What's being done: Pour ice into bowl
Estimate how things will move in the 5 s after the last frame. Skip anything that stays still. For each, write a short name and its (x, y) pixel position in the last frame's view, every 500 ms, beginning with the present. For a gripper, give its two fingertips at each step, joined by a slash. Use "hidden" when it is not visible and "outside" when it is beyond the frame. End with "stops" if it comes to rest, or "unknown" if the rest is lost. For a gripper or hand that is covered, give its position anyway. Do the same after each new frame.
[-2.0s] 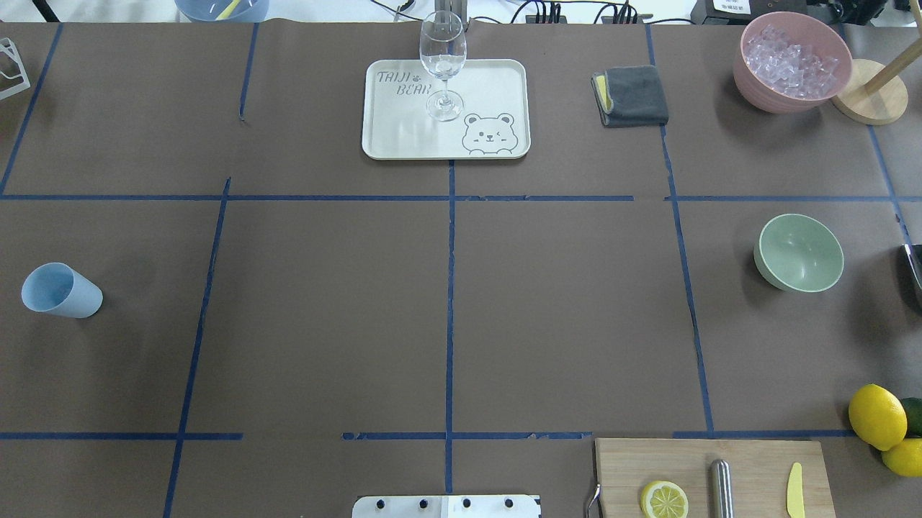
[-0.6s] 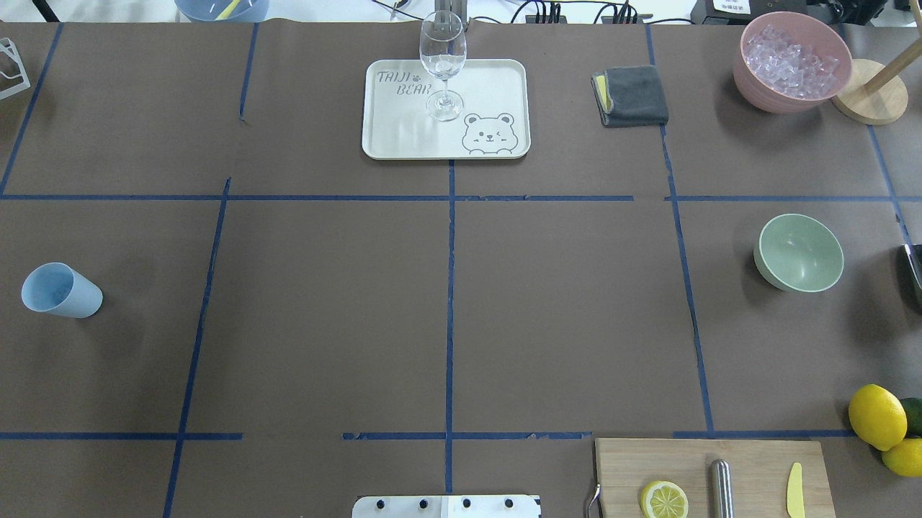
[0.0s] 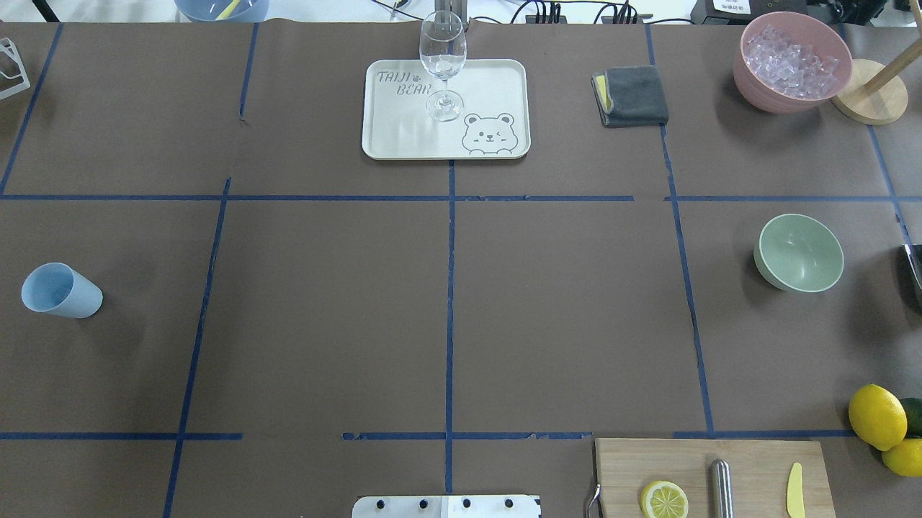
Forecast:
green bowl: (800, 253) (800, 253) (800, 253) (800, 253) (800, 253) (742, 248) (612, 238) (486, 229) (392, 234) (359, 257) (363, 271)
robot's right gripper: outside outside (844, 242)/(890, 232) (802, 250)/(846, 247) (800, 255)/(828, 254) (802, 247)/(804, 247) (708, 228)/(711, 229) (516, 247)/(519, 249) (405, 253)/(409, 255) (397, 277)/(400, 279) (389, 283)/(406, 290)

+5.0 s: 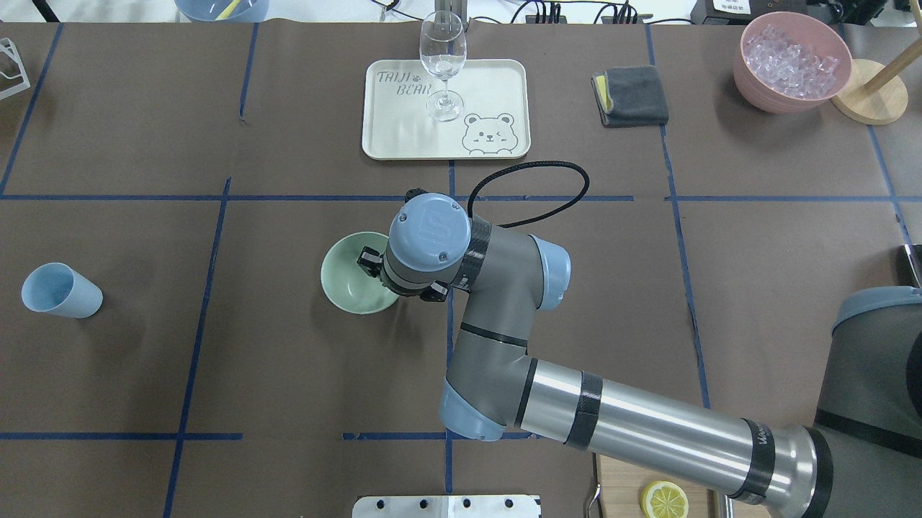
robot's left gripper: outside outside outside/(6, 212) outside outside/(13, 287) outside/(55, 327) (5, 331)/(64, 327) (8, 317)/(67, 315) (30, 317)/(87, 316) (37, 314)/(93, 312) (21, 297)/(79, 293)
robot's right gripper: (388, 283)/(407, 291) (386, 258)/(437, 282) (465, 195)/(515, 223) (489, 191)/(540, 216) (493, 191)/(544, 216) (503, 194)/(553, 218) (510, 196)/(560, 221) (511, 192)/(561, 217) stops

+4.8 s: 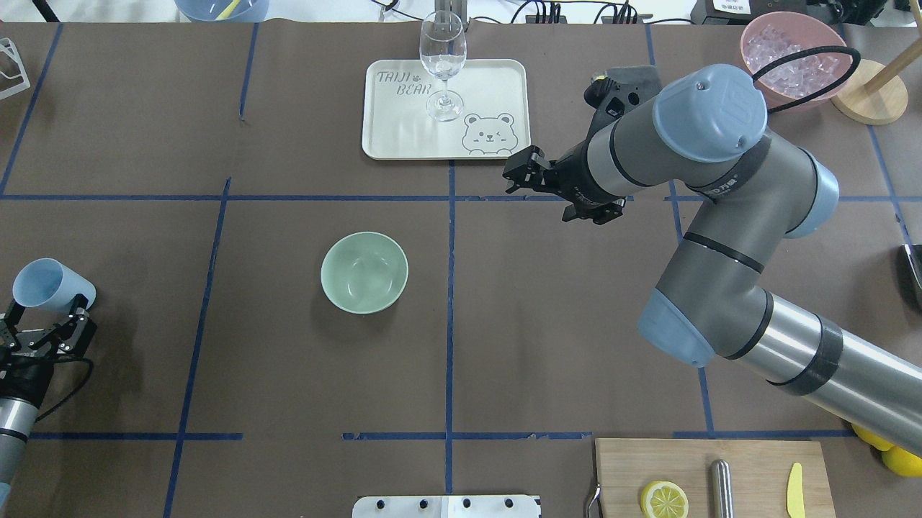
light blue cup: (53, 286) (53, 283) (65, 270) (76, 258) (117, 244) (183, 229) (240, 218) (266, 223) (293, 227) (316, 240) (329, 246)
robot's left gripper: (24, 302)/(82, 300) (26, 294)/(84, 289) (34, 289)/(83, 285) (40, 278)/(82, 274) (124, 231)/(166, 239) (185, 201)/(229, 218) (226, 208)/(264, 232) (284, 203)/(302, 232) (300, 207)/(295, 235) (324, 223)/(306, 247) (334, 233)/(311, 255)
robot's right gripper: (510, 189)/(562, 214) (511, 188)/(562, 213) (510, 187)/(562, 212) (510, 186)/(562, 212) (520, 183)/(571, 209) (549, 172)/(600, 200) (553, 171)/(604, 199) (553, 170)/(604, 199) (555, 169)/(606, 198) (569, 176)/(619, 206) (573, 180)/(622, 209)

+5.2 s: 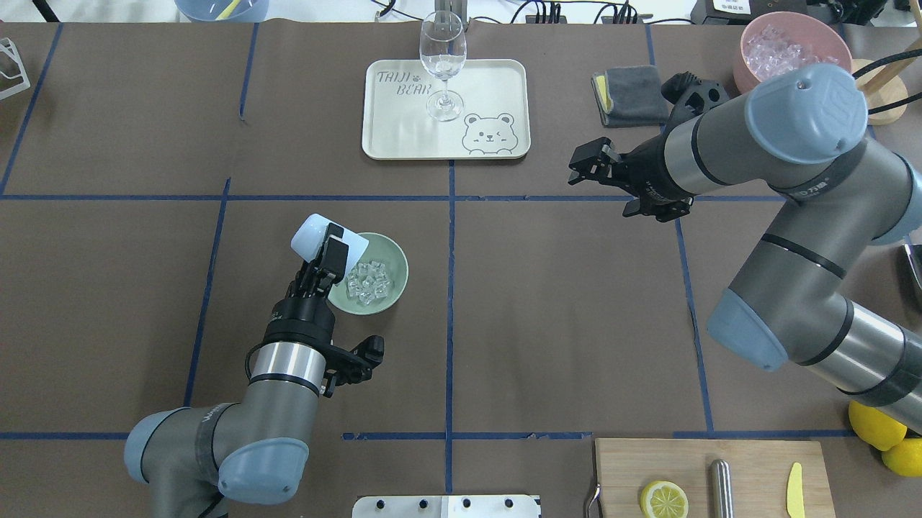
light blue cup: (330, 245) (305, 241) (218, 236) (133, 257) (78, 272) (56, 276) (51, 278) (60, 279) (68, 282) stops
robot's left gripper: (334, 228)/(314, 251) (293, 217)/(309, 248) (205, 227)/(252, 246) (123, 252)/(166, 265) (67, 271)/(108, 279) (42, 276)/(83, 282) (40, 279)/(79, 283) (52, 282)/(91, 286) (63, 285)/(102, 290) stops
robot's right gripper: (572, 180)/(622, 209) (572, 178)/(622, 207) (574, 171)/(624, 200) (569, 166)/(620, 196) (562, 163)/(613, 193) (559, 166)/(610, 195) (556, 170)/(608, 199) stops

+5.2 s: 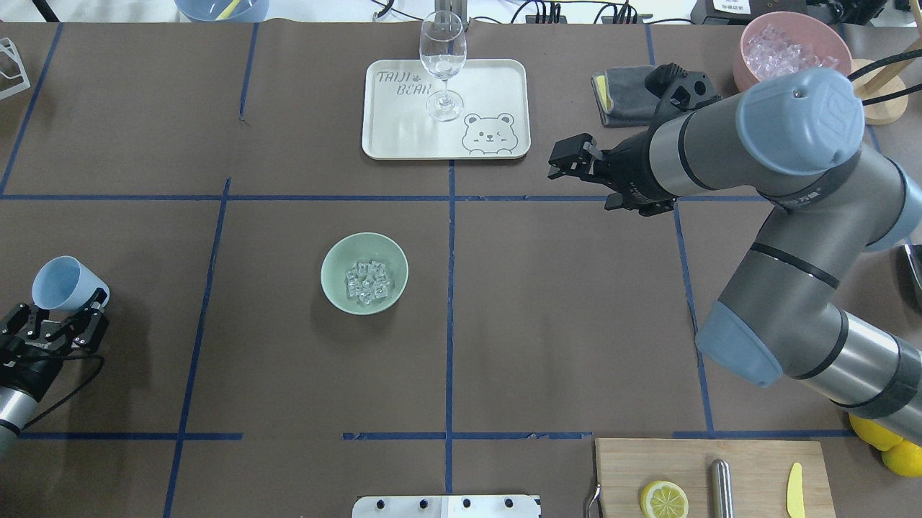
green bowl: (364, 272) (364, 272) (364, 272) (364, 272) (364, 272) (364, 272) (364, 272) (364, 272) (364, 272) (369, 262) (425, 238)
robot's left gripper: (62, 287)/(101, 292) (56, 295)/(109, 304) (40, 310)/(91, 324) (17, 349)/(63, 371) outside/(8, 379) outside outside outside outside outside outside
robot's right gripper: (553, 174)/(604, 202) (552, 174)/(604, 202) (553, 175)/(605, 203) (552, 177)/(604, 205) (510, 224)/(563, 247) (450, 277)/(505, 293) (391, 277)/(445, 292) (372, 273)/(415, 288) (384, 280)/(418, 292) (402, 289)/(405, 290) (460, 252)/(463, 253)

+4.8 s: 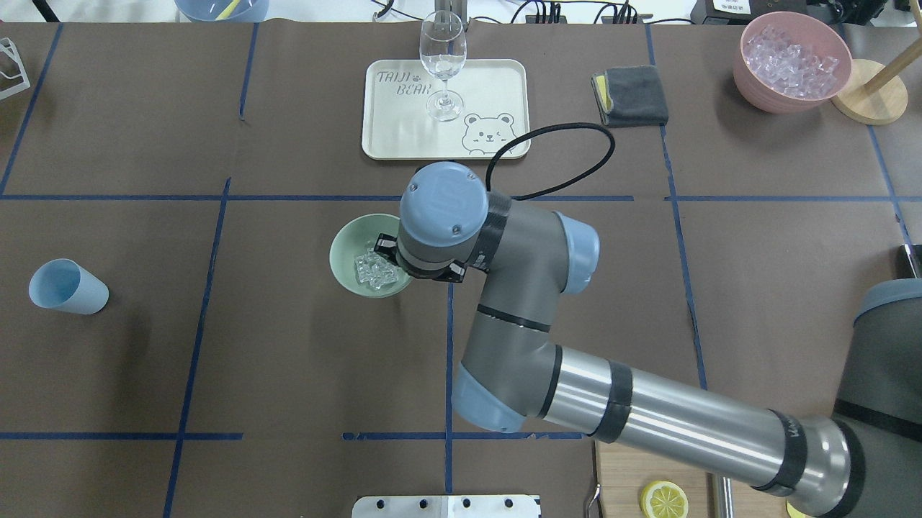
green bowl: (373, 255) (478, 226) (579, 230) (731, 262) (760, 272) (779, 278) stops
robot's right gripper: (415, 272)/(418, 273) (528, 241)/(531, 242) (654, 246)/(657, 247) (766, 264)/(769, 264) (797, 276)/(799, 276) (799, 281)/(802, 281) (796, 280)/(801, 280) (788, 273)/(810, 274) (822, 237)/(868, 244) (897, 211)/outside outside

